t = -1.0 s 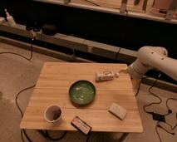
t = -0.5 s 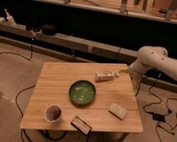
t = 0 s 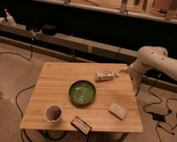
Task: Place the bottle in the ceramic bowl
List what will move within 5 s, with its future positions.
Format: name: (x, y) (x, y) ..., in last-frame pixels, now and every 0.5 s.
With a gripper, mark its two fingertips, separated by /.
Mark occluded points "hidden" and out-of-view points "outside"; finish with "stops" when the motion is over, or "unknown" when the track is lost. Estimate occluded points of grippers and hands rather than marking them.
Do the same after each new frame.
small plastic bottle with white label: (106, 76) (106, 76) (106, 76) (106, 76) (106, 76) (106, 76) (106, 76) (106, 76) (105, 76) (103, 72) (100, 69)
robot's right gripper: (122, 75)/(135, 89) (122, 75)/(135, 89) (122, 75)/(135, 89) (118, 71)/(131, 84) (115, 67)/(126, 80) (112, 68)/(122, 80) (107, 68)/(117, 80) (105, 69)/(114, 80) (105, 73)/(110, 80) (104, 73)/(107, 75) (100, 68)/(103, 70)

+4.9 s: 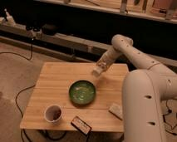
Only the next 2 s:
small plastic bottle with white label: (101, 68) (99, 75) (89, 79) (79, 75) (81, 90)
robot's right gripper: (101, 68)/(104, 70) (99, 75)/(102, 76) (85, 76)/(97, 78) (73, 71)/(90, 76) (78, 71)/(94, 78)

